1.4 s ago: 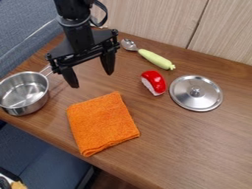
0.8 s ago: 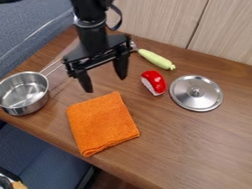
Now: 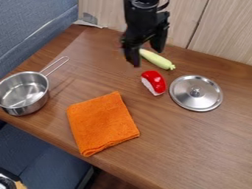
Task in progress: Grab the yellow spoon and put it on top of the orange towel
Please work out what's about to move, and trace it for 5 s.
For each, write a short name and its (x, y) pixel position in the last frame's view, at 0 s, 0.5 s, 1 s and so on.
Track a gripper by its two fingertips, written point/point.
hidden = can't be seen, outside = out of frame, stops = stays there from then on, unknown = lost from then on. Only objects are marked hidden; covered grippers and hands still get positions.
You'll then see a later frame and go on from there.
spoon with yellow handle: (149, 55) (149, 55) (149, 55) (149, 55) (149, 54) (151, 53) (156, 49) (138, 35) (118, 41) (105, 71) (103, 105)
black robot gripper: (137, 66)/(159, 52) (142, 63)/(161, 51) (151, 66)/(169, 55) (153, 68)/(168, 59) (155, 67)/(166, 60) (157, 65)/(167, 59) (161, 60)/(172, 52) (141, 48)/(154, 41) (117, 57)/(132, 51) (102, 89)/(120, 83) (98, 122)/(117, 119)

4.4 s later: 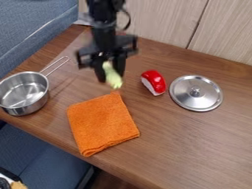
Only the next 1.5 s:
spoon with yellow handle: (105, 64) (103, 98) (103, 107) (103, 107)
black robot gripper: (102, 82)/(120, 76) (99, 115)/(117, 112) (98, 124)/(117, 121) (93, 126)/(120, 121)

